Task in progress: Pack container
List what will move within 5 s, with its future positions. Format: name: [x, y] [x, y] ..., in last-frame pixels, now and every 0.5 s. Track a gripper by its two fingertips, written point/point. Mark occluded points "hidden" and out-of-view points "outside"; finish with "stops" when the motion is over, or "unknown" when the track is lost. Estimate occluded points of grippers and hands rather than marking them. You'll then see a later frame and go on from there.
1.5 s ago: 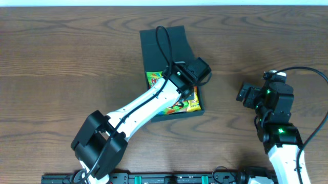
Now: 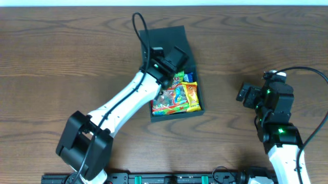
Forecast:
robot's left gripper: [152, 76]/[152, 76] [153, 75]/[154, 75] [153, 80]/[153, 80] [151, 82]/[152, 82] [171, 92]/[172, 92] [179, 99]/[179, 99] [157, 96]/[157, 96] [95, 94]/[96, 93] [46, 124]/[61, 103] [44, 127]/[61, 102] [44, 127]/[61, 102]
robot's right gripper: [244, 82]/[271, 88] [244, 82]/[271, 88] [244, 82]/[271, 88] [244, 82]/[271, 88] [244, 82]/[271, 88] [244, 82]/[271, 88] [244, 82]/[271, 88] [245, 80]/[272, 86] [240, 76]/[265, 82] [214, 58]/[234, 61] [199, 47]/[207, 51]

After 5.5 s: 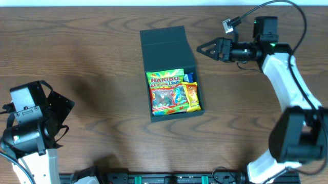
dark green box with hinged lid: [172, 75] [172, 75] [172, 75] [171, 75] [171, 79] [170, 86] [170, 86] [171, 86] [171, 86] [171, 86] [169, 84]
Haribo gummy bag: [168, 93] [168, 93] [168, 93] [167, 93] [165, 97] [161, 103] stops
yellow snack packet: [192, 97] [192, 97] [192, 97] [192, 97] [189, 104] [184, 114] [184, 115] [184, 115] [184, 115] [184, 115] [184, 111]
small blue packet: [189, 78] [189, 78] [189, 78] [188, 78] [188, 85] [187, 95] [187, 95] [188, 96] [188, 96] [188, 96] [186, 92]
robot's right gripper: [198, 49]/[206, 51] [193, 50]/[202, 57] [177, 56]/[186, 63] [180, 53]/[187, 60] [179, 58]/[182, 69] [175, 67]/[184, 78] [202, 63]/[218, 74] [226, 87]/[226, 87] [215, 82]/[215, 82] [197, 75]/[197, 75] [187, 66]/[187, 66]

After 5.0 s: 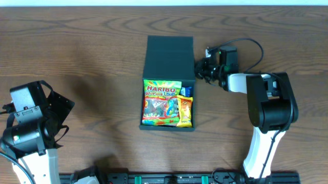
dark green box with hinged lid: [169, 84] [159, 80] [159, 87] [165, 107] [163, 103] [163, 103] [163, 103] [163, 103] [164, 102] [165, 100] [178, 85]
yellow snack packet: [184, 111] [181, 104] [181, 104] hidden hidden hidden hidden hidden hidden hidden hidden
small blue packet: [186, 92] [177, 85] [176, 85] hidden hidden hidden hidden hidden hidden hidden hidden
robot's right gripper: [187, 66]/[187, 66] [180, 53]/[180, 53] [177, 58]/[177, 58] [174, 59]/[174, 59] [164, 70]/[164, 70] [160, 96]/[160, 96] [166, 104]/[166, 104] [164, 107]/[164, 107] [143, 126]/[143, 126] [139, 135]/[139, 135] [151, 108]/[151, 108]

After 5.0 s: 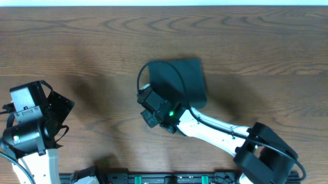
dark green box with hinged lid: [177, 85] [180, 84] [182, 81] [182, 76] [182, 71] [184, 66] [184, 66] [183, 66] [179, 67] [176, 67] [176, 67]
robot's right gripper: [150, 109]/[150, 109] [154, 109]/[154, 109] [157, 114]/[157, 114] [173, 103]/[173, 103] [179, 96]/[179, 96] [193, 85]/[193, 85] [202, 78]/[202, 78] [231, 57]/[231, 57] [208, 63]/[208, 63] [214, 68]/[214, 68] [234, 58]/[234, 58]

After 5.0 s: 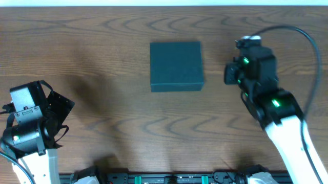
robot's left gripper: [44, 127]/[61, 102] [44, 127]/[61, 102] [44, 127]/[61, 102] [44, 127]/[61, 102] [43, 127]/[61, 102] [43, 127]/[61, 102] [44, 127]/[61, 102] [44, 130]/[62, 105] [51, 106]/[76, 91] [57, 97]/[86, 92] [76, 103]/[102, 101]
robot's right gripper: [236, 58]/[236, 58] [232, 83]/[258, 76] [237, 93]/[269, 87] [240, 95]/[274, 91] [244, 94]/[277, 93] [234, 100]/[262, 100] stops

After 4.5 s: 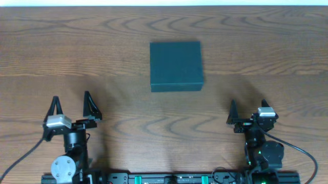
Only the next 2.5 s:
robot's left gripper: [57, 97]/[86, 92] [76, 103]/[102, 101] stops

